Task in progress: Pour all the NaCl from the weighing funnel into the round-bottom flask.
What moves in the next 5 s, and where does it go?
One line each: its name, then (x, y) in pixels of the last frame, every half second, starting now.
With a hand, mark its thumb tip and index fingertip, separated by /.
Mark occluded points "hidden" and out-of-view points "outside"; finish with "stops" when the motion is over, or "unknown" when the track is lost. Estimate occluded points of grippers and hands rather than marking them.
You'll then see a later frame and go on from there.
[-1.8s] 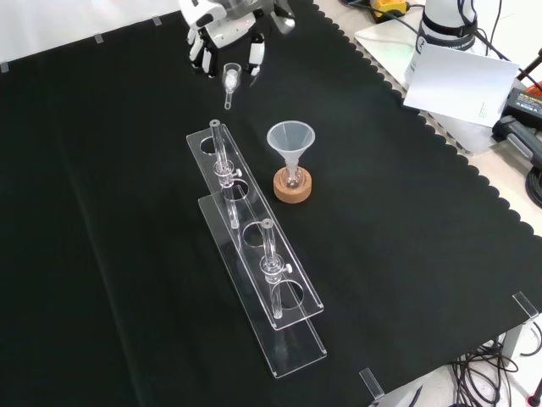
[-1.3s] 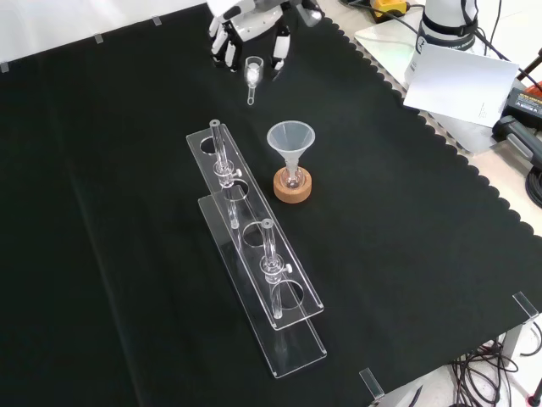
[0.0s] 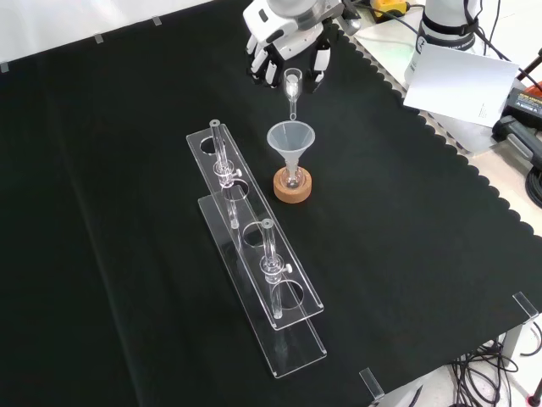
glass weighing funnel: (293, 89) (293, 90) (292, 92) (291, 88) (288, 81) (289, 84) (291, 92) (292, 97) (292, 99) (289, 98) (287, 99)
five-fingered robot hand: (313, 82)/(274, 84) (312, 84)/(274, 87) (312, 85)/(274, 89) (310, 82)/(271, 85) (308, 75)/(269, 78) (308, 78)/(270, 81) (310, 84)/(273, 89) (312, 89)/(274, 95) (312, 90)/(274, 97) stops

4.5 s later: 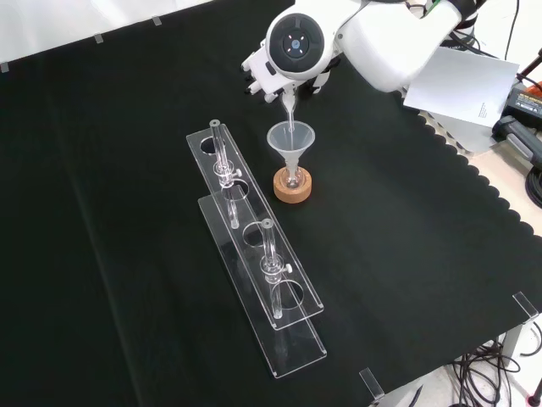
glass weighing funnel: (289, 98) (287, 99) (286, 99) (285, 98) (285, 98) (284, 100) (284, 102) (285, 104) (284, 100) (280, 92) (276, 85)
five-fingered robot hand: (309, 89)/(271, 96) (308, 89)/(270, 96) (307, 88)/(269, 95) (306, 87)/(268, 94) (305, 86)/(267, 93) (305, 87)/(267, 94) (304, 89)/(266, 95) (305, 90)/(267, 97) (304, 87)/(266, 95) (300, 82)/(262, 89) (296, 76)/(257, 82)

